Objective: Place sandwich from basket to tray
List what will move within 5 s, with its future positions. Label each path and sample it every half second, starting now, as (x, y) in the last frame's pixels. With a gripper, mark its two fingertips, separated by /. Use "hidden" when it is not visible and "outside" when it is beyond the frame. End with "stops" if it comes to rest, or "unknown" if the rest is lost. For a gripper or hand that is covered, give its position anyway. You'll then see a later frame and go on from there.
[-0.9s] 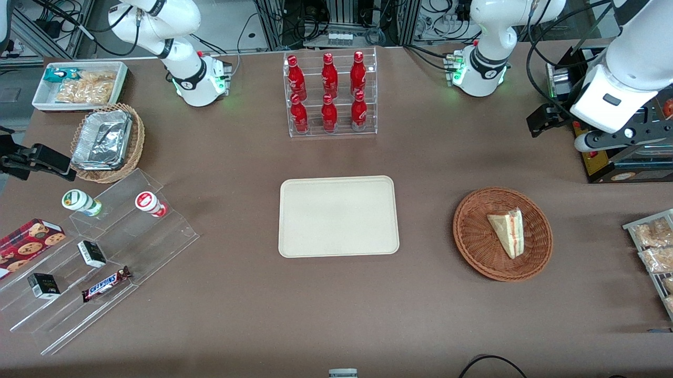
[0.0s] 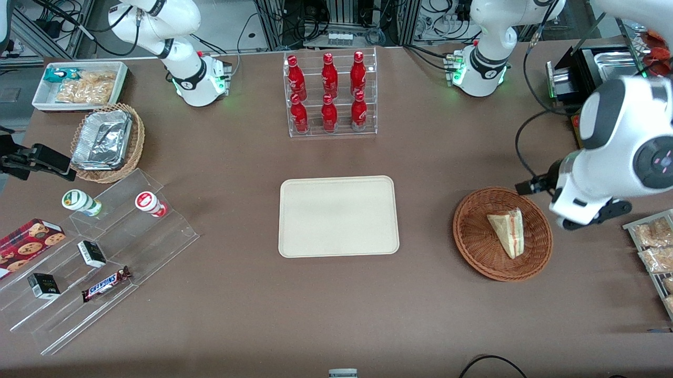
wedge sandwich: (508, 231) (508, 231) (508, 231) (507, 232) (477, 227) (431, 219) (385, 217) (351, 213) (338, 209) (335, 204) (335, 203)
gripper: (522, 187)/(559, 175) (508, 222)/(537, 209) (496, 231)/(522, 218) (502, 229)/(513, 223) (503, 230)/(508, 227) (431, 209)/(437, 206) (372, 202)/(376, 200) (346, 201)/(351, 200) (333, 195)/(339, 194) (324, 197)/(348, 193) (336, 203)/(366, 197)

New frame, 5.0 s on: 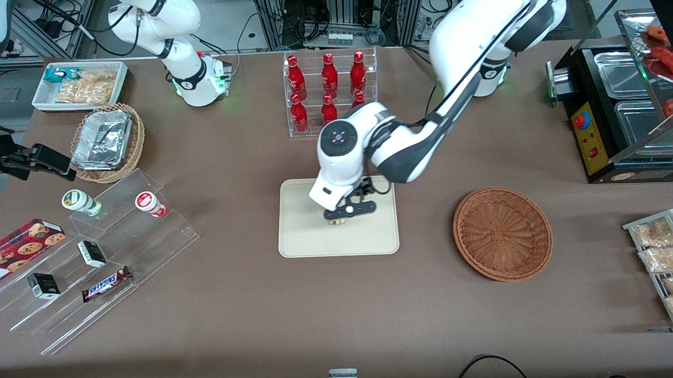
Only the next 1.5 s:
gripper: (332, 203)/(362, 197) (425, 199)/(460, 185) (528, 171)/(569, 159) (553, 131)/(599, 121)

